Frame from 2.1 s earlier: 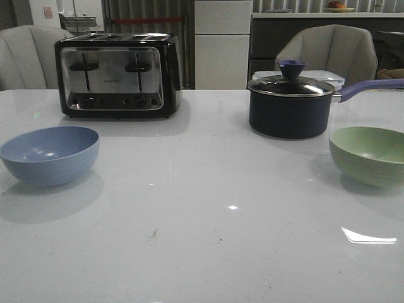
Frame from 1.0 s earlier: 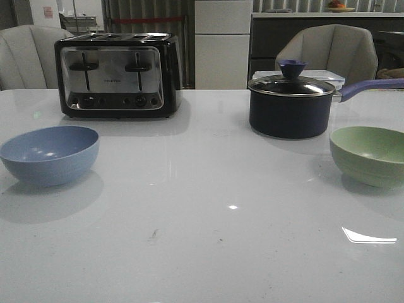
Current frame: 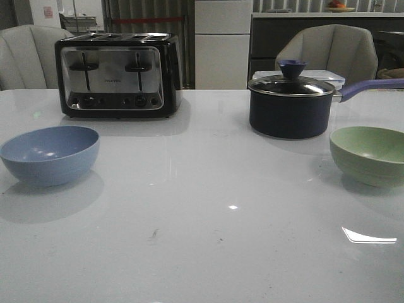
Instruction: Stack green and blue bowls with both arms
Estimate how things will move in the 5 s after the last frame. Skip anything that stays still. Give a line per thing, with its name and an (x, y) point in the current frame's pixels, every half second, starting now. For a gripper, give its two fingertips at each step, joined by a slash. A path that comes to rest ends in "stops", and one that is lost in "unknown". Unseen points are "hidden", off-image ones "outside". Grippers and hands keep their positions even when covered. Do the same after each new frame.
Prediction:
green bowl: (375, 157) (375, 157) (375, 157) (375, 157) (374, 158) (306, 131) (213, 185) (192, 199) stops
robot's right gripper: outside outside outside (401, 158)/outside outside (327, 128)/(339, 128) (238, 188)/(249, 186) (220, 180)/(247, 177) (253, 87)/(284, 83) outside outside

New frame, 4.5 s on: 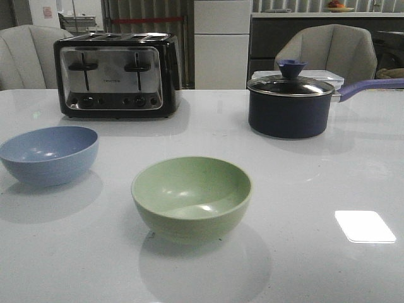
blue bowl: (50, 156) (50, 156) (50, 156) (50, 156) (48, 149) (104, 94) (182, 118) (192, 168) (192, 182) stops
robot's left gripper: outside outside outside/(7, 134) (7, 157)/(33, 155) (13, 155)/(22, 154) (63, 77)/(71, 76) (156, 99)/(164, 99) (157, 155)/(164, 156) (153, 163)/(170, 167) (128, 56)/(151, 57) outside

